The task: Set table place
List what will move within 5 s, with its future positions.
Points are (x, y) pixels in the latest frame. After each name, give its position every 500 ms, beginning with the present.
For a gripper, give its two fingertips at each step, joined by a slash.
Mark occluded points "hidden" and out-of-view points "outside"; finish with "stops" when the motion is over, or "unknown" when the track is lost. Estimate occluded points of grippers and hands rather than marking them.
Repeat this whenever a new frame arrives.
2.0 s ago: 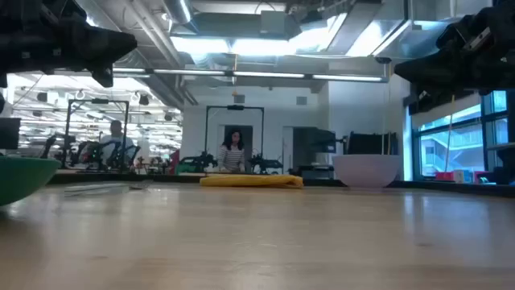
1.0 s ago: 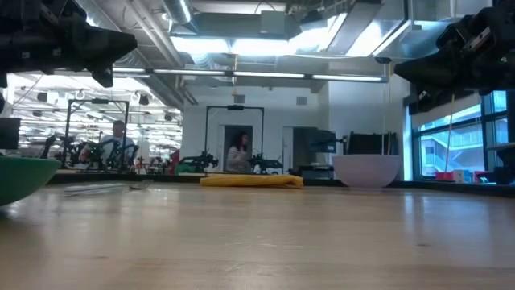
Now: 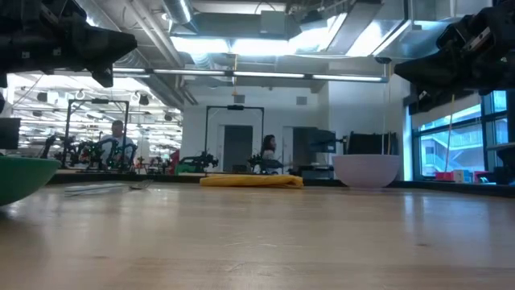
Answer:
green plate: (23, 180) (23, 180) (23, 180) (23, 180) (23, 180) (23, 180) (23, 180) (22, 179) (22, 179) (40, 154) (129, 32)
robot's left gripper: (135, 42)/(133, 38) (136, 41)/(133, 38) outside outside (123, 3)/outside (103, 46)/(102, 41) (57, 83)/(47, 73) (63, 126)/(44, 117) (25, 164)/outside (7, 178)/(4, 177) (141, 73)/(141, 73)
robot's right gripper: (395, 70)/(394, 71) (392, 69)/(391, 70) (388, 74)/(388, 75) (388, 78)/(388, 79) stops

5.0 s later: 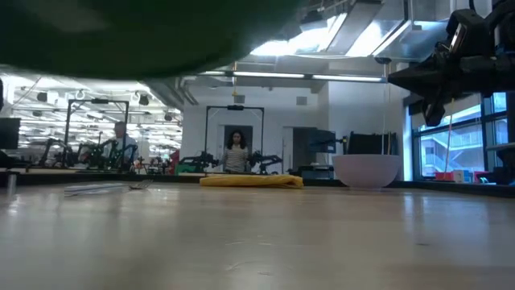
green plate: (129, 32) (248, 126) (290, 186) (293, 187) stops
robot's left gripper: (141, 73)/(141, 73) (232, 123)/(232, 123) (230, 178)/(232, 178) (254, 142)/(262, 137) (298, 72)/(304, 65) (305, 62)/(310, 55) stops
robot's right gripper: (388, 79)/(388, 80) (388, 81)/(388, 82) (390, 79)/(390, 80) (387, 82)/(386, 83) (400, 12)/(400, 13) outside (434, 36)/(434, 37) (405, 60)/(406, 66) (376, 119)/(377, 122) (364, 140)/(367, 142) (350, 153)/(353, 155)

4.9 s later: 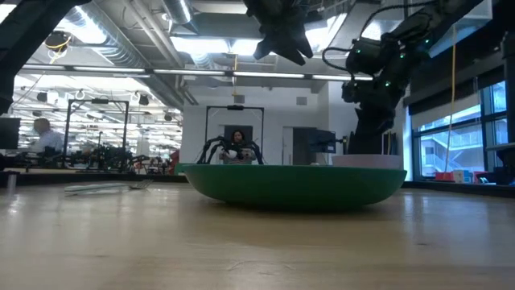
pale pink bowl: (366, 171) (366, 171) (371, 154) (372, 122) (342, 103) (306, 136) (290, 152) stops
robot's left gripper: (305, 62)/(311, 55) (306, 62)/(311, 55) (305, 62)/(311, 55) (299, 62)/(305, 57) outside outside outside outside outside outside (201, 13)/(207, 10)
robot's right gripper: (353, 149)/(356, 151) (350, 167)/(354, 168) (354, 169)/(354, 169) (361, 108)/(361, 108) (326, 78)/(326, 78) (288, 116)/(288, 116) (298, 153)/(296, 153) (299, 115)/(296, 119) outside/(281, 4) outside outside

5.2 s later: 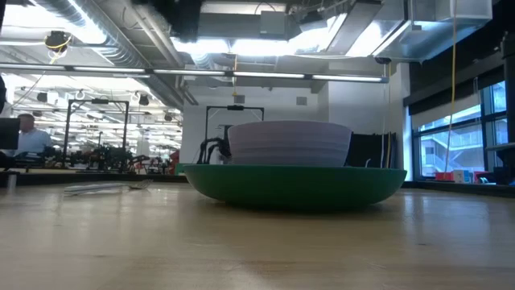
metal fork: (109, 188) (109, 188) (109, 188) (109, 188) (109, 188) (109, 188) (115, 190) (129, 192) (144, 195) (143, 196) (134, 197)
robot's left gripper: (188, 45)/(195, 44) (137, 135)/(147, 136) (126, 161)/(137, 162) (119, 161)/(135, 164) (114, 178)/(132, 180) (106, 194)/(124, 196) (117, 194)/(119, 194) (155, 148)/(157, 148) (154, 199)/(155, 198) (142, 196)/(157, 194) (153, 117)/(169, 112)

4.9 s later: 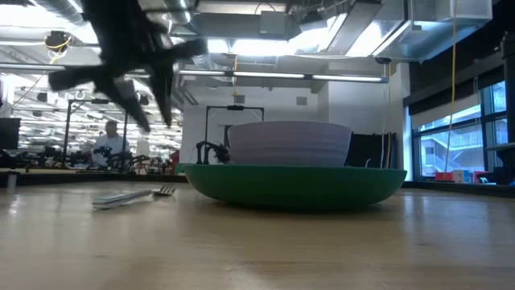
dark spoon: hidden hidden hidden hidden hidden (505, 201) (492, 158) (445, 98) (389, 34) (351, 73) (329, 109)
robot's left gripper: (150, 133)/(167, 129) (153, 89)/(164, 86) (160, 93)/(166, 93) (162, 94)/(167, 94) (163, 95)/(166, 95) (166, 94)/(171, 94) (178, 91)/(182, 90) (188, 87)/(190, 87) (188, 86)/(191, 85) (182, 66)/(186, 64) (179, 62)/(184, 61)
robot's right gripper: outside (474, 58)/(483, 66) outside outside outside outside outside (485, 65)/(485, 65) (399, 13)/(399, 13) (352, 77)/(352, 77) (319, 116)/(319, 116)

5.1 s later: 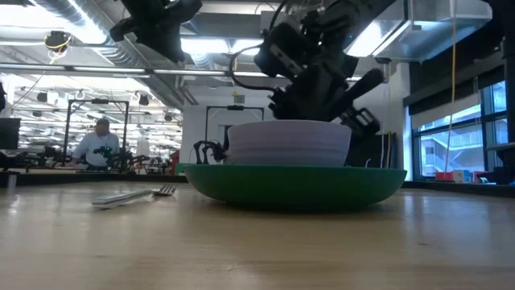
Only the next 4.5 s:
dark spoon: (325, 115) (317, 137) (315, 135) (314, 137) (312, 138) (307, 133) stops
robot's left gripper: (180, 62)/(184, 61) (181, 63)/(182, 62) (182, 63)/(182, 63) (181, 64)/(183, 63) (180, 64)/(185, 62) (180, 64)/(186, 62) (181, 64)/(185, 62) (182, 63)/(184, 63) (185, 54)/(185, 54) outside
robot's right gripper: (312, 120)/(312, 120) (300, 145)/(301, 145) (296, 136)/(297, 137) (296, 134)/(296, 135) (292, 131)/(295, 134) (294, 125)/(299, 130) (277, 2)/(278, 8) outside outside outside

